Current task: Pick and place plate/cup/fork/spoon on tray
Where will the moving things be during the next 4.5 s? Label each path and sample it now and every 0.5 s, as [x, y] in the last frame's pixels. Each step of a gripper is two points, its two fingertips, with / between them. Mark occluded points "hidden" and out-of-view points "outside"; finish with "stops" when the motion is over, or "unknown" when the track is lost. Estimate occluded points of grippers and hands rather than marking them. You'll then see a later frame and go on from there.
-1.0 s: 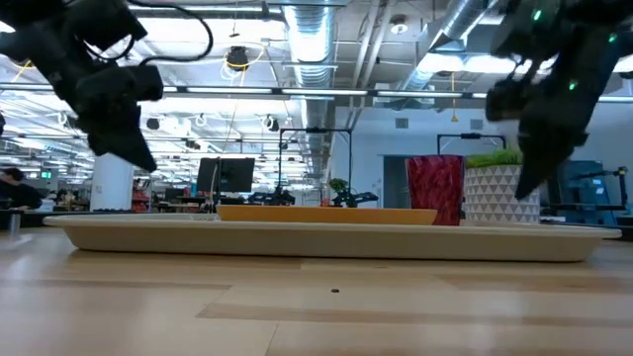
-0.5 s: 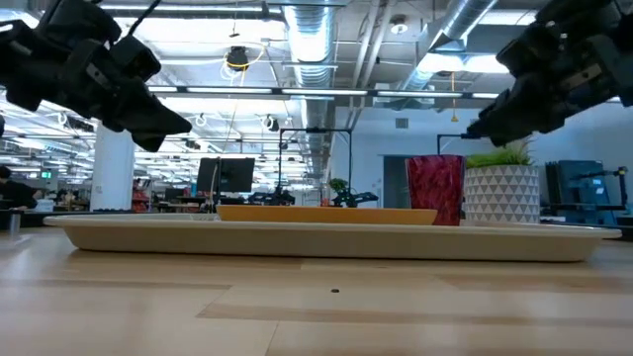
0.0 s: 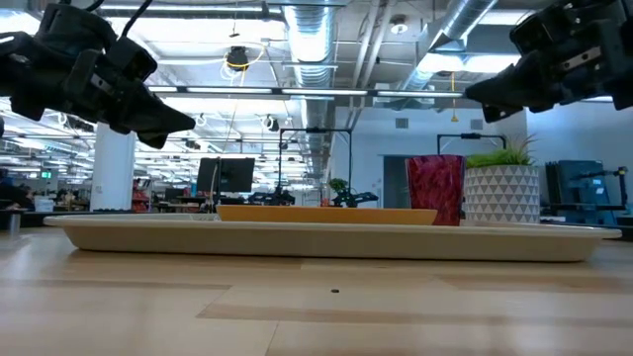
robot's left gripper: [193, 122]/[193, 122] [188, 108]/[188, 108] [178, 101]/[178, 101] [173, 90]/[173, 90] stops
robot's right gripper: [468, 90]/[468, 90] [481, 102]/[481, 102] [491, 99]/[491, 100] [495, 84]/[495, 84] [489, 96]/[488, 98] [490, 102]/[488, 105] stops

